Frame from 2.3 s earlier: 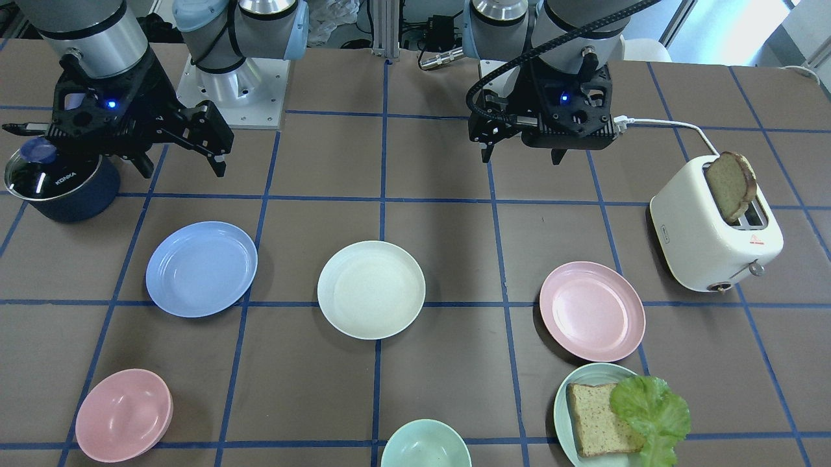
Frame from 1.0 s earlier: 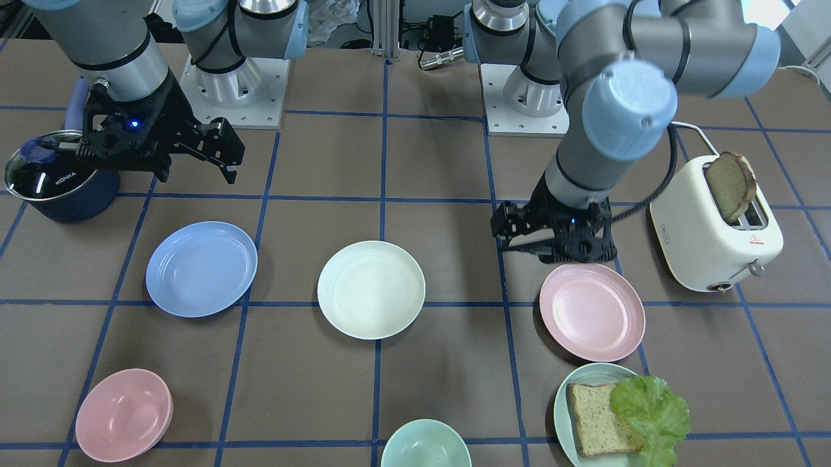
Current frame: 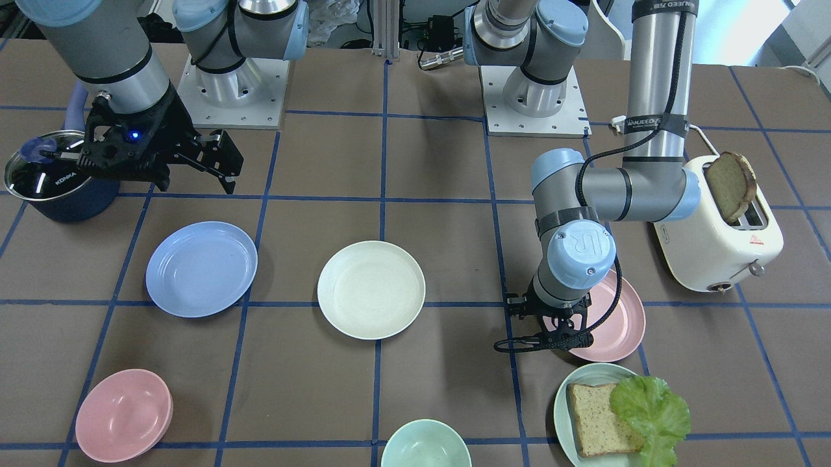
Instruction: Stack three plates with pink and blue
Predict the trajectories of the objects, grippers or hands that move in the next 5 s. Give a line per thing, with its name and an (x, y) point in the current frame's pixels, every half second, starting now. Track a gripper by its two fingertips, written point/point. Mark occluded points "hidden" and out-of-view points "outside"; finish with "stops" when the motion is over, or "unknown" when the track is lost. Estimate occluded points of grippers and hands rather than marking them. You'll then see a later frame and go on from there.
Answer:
pink plate: (592, 311) (582, 315) (566, 317) (485, 310) (413, 301) (383, 289) (382, 284) (387, 280) stops
blue plate: (201, 269) (201, 269) (201, 269) (201, 269) (201, 269) (201, 269) (201, 269) (203, 269) (204, 271) (210, 273) (244, 277)
robot's left gripper: (560, 313)/(520, 315) (545, 316)/(532, 317) (523, 312)/(521, 313) (460, 314)/(458, 314) (354, 305)/(352, 305) (329, 293)/(327, 293) (326, 288)/(325, 288) (341, 283)/(338, 283) (360, 280)/(323, 285) (396, 278)/(342, 281) (473, 240)/(413, 237)
robot's right gripper: (230, 189)/(170, 186) (231, 188)/(171, 186) (230, 189)/(170, 187) (215, 196)/(157, 193) (154, 225)/(101, 220) (149, 252)/(103, 249) (166, 268)/(130, 266) (167, 269)/(154, 269) (164, 267)/(160, 267) (153, 266)/(151, 266) (163, 271)/(160, 270)

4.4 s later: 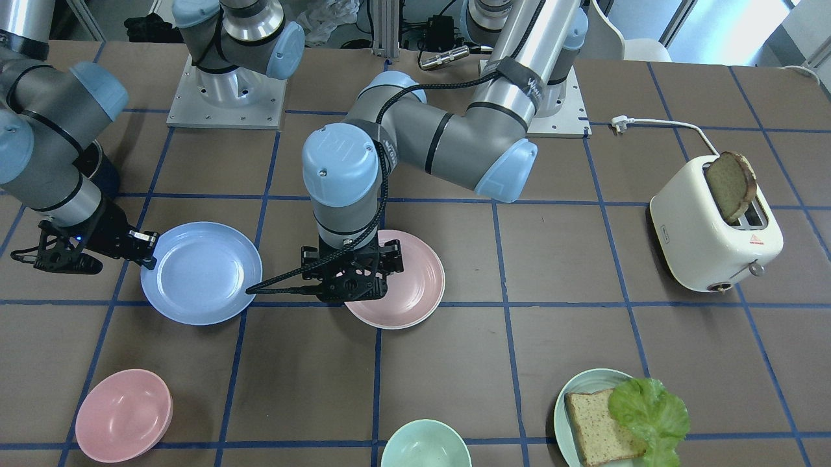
blue plate: (201, 272) (235, 276) (270, 279) (304, 279) (340, 268) (373, 259) (380, 267) (387, 275) stops
robot's left gripper: (383, 280)/(330, 285) (454, 253)/(395, 252) (516, 202)/(452, 199) (533, 188)/(469, 186) (536, 177)/(473, 177) (550, 171)/(489, 173) (556, 170)/(496, 173) stops
robot's right gripper: (154, 265)/(151, 265) (158, 270)/(156, 270) (196, 269)/(193, 269) (254, 265)/(251, 265) (297, 256)/(295, 255) (325, 250)/(322, 250) (337, 258)/(334, 258) (343, 265)/(328, 266) (308, 278)/(255, 280) (246, 236)/(179, 234) (217, 183)/(150, 181)

